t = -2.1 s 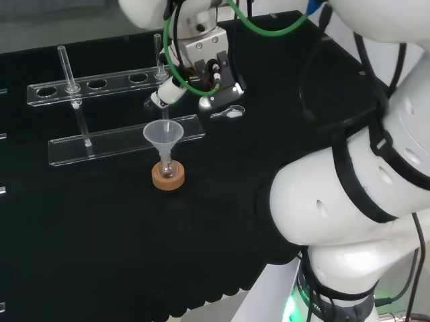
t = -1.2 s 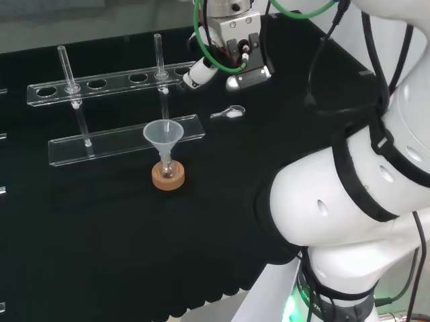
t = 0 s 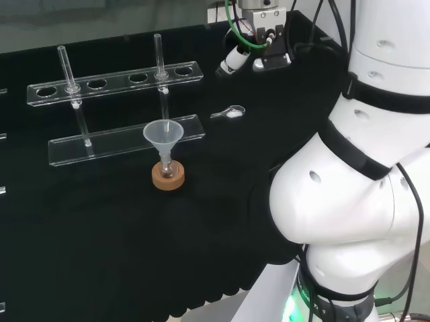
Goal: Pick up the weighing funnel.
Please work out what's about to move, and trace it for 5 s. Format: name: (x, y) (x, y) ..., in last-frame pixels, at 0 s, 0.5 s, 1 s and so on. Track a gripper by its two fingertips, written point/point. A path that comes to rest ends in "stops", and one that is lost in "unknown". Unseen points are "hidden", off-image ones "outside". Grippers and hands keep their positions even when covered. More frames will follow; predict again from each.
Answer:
robot gripper: (220, 75)/(226, 64) (228, 87)/(234, 76) (231, 104)/(236, 92) (232, 115)/(237, 103) (233, 118)/(237, 106) (233, 119)/(236, 107) (232, 120)/(236, 107) stops

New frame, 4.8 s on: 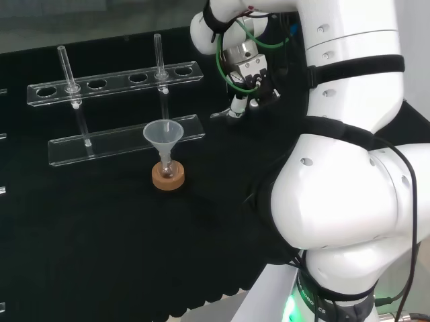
small glass weighing funnel: (229, 113) (230, 113) (234, 112) (238, 110) (242, 104) (244, 109) (245, 113) stops
robot gripper: (232, 120)/(234, 110) (234, 120)/(236, 111) (239, 119)/(241, 110) (243, 116)/(245, 107) (245, 110)/(248, 101) (247, 115)/(250, 106) (250, 120)/(252, 111) (251, 123)/(254, 114) stops

